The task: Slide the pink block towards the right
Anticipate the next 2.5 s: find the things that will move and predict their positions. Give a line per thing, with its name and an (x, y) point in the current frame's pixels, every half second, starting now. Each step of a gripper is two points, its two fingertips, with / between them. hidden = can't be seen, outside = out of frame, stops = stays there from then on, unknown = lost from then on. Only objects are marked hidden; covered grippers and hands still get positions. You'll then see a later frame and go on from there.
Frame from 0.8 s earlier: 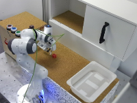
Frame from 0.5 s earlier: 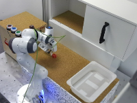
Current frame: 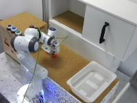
pink block: (54, 56) (55, 57) (58, 58) (60, 60) (62, 61) (63, 62)
gripper: (53, 52)/(50, 51) (54, 53)/(54, 53) (57, 54)/(57, 54) (59, 56)/(59, 56) (61, 57)/(61, 57) (64, 59)/(64, 59)

